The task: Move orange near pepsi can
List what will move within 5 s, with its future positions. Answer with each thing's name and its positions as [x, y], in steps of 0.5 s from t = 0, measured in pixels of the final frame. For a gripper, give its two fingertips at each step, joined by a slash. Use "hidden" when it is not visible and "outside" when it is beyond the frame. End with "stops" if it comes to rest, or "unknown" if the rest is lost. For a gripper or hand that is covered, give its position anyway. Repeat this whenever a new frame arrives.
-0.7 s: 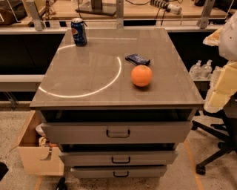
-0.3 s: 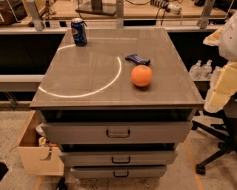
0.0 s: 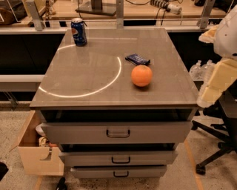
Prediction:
robot gripper: [201, 104]/[200, 38] [184, 93]/[189, 36] [170, 90]/[180, 42] [159, 91]/[172, 51] [153, 91]/[166, 53] [149, 90]/[162, 54] [144, 89]/[156, 55] [139, 88]/[151, 56] [136, 84]/[145, 60] [134, 80]/[140, 65] [133, 80]/[139, 65]

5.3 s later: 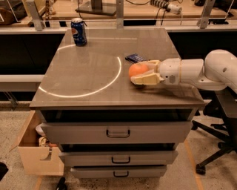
orange: [139, 73] [135, 62] [131, 46] [123, 40] [114, 33] [109, 30] [105, 32] [103, 35] [102, 39] stops
robot gripper: [133, 80]/[138, 65] [129, 69]/[135, 54] [125, 54]/[130, 38] [116, 46]/[122, 32] [108, 39]/[113, 26] [102, 35]/[107, 23] [98, 37]/[103, 25] [97, 40]/[102, 29] [96, 44]/[100, 32] stops

